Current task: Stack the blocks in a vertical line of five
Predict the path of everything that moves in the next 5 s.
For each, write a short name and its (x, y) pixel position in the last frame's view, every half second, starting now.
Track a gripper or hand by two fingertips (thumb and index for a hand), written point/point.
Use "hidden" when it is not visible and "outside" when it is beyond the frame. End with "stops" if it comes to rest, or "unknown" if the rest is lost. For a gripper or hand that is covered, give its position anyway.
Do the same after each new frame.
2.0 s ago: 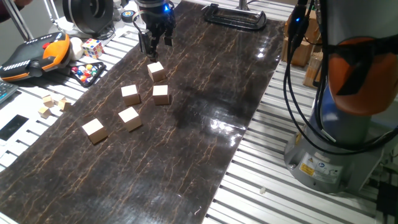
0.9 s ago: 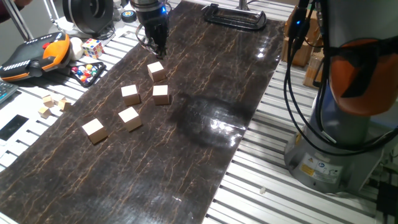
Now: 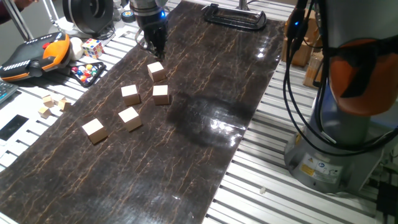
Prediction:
human hand: outside outside (34, 2)/(40, 5) (34, 5)/(41, 9) (34, 8)/(42, 11) (34, 8)/(43, 13) (35, 9)/(44, 14) stops
gripper: (160, 59)/(160, 59) (158, 66)/(158, 66) (157, 74)/(157, 74) (158, 80)/(158, 80) (157, 84)/(157, 84) (158, 86)/(158, 85) (157, 92)/(160, 82) (156, 94)/(160, 77) (156, 96)/(160, 80) (156, 98)/(160, 82) (157, 98)/(160, 84)

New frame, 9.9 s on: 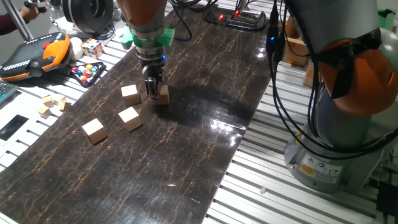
light wooden cube: (161, 95) (161, 95) (161, 95) (161, 95) (161, 95) (162, 93) (152, 85) (146, 83) (140, 82) stops
gripper: (154, 97)/(159, 81) (155, 97)/(158, 81) (155, 97)/(158, 81) (157, 98)/(159, 82) (158, 100)/(160, 86) (158, 97)/(160, 87) (147, 88)/(149, 77) (136, 87)/(139, 76) (136, 87)/(138, 76) (134, 87)/(138, 76) (131, 86)/(138, 76)

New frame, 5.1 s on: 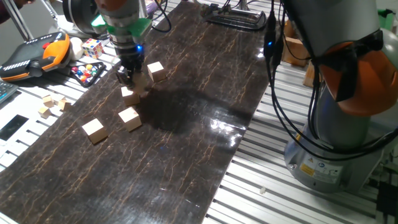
light wooden cube: (138, 83) (137, 83) (136, 82) (135, 82) (134, 83) (133, 83) (131, 84) (129, 84) stops
gripper: (131, 86)/(138, 76) (129, 86)/(138, 77) (127, 86)/(138, 78) (126, 86)/(139, 78) (126, 85)/(140, 79) (125, 84)/(140, 80) (125, 84)/(140, 81) (123, 84)/(138, 81) (120, 83)/(135, 80) stops

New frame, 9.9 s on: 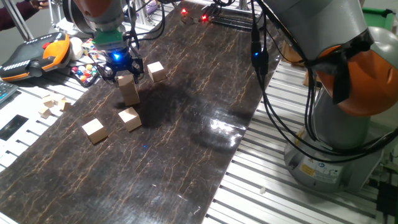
gripper: (117, 84)/(135, 81) (117, 85)/(135, 81) (117, 86)/(135, 81) (117, 86)/(135, 81) (117, 86)/(135, 81) (118, 87)/(135, 81) (118, 87)/(135, 82) (118, 87)/(135, 82) (118, 88)/(135, 82) (116, 86)/(137, 80) (115, 79)/(137, 72)

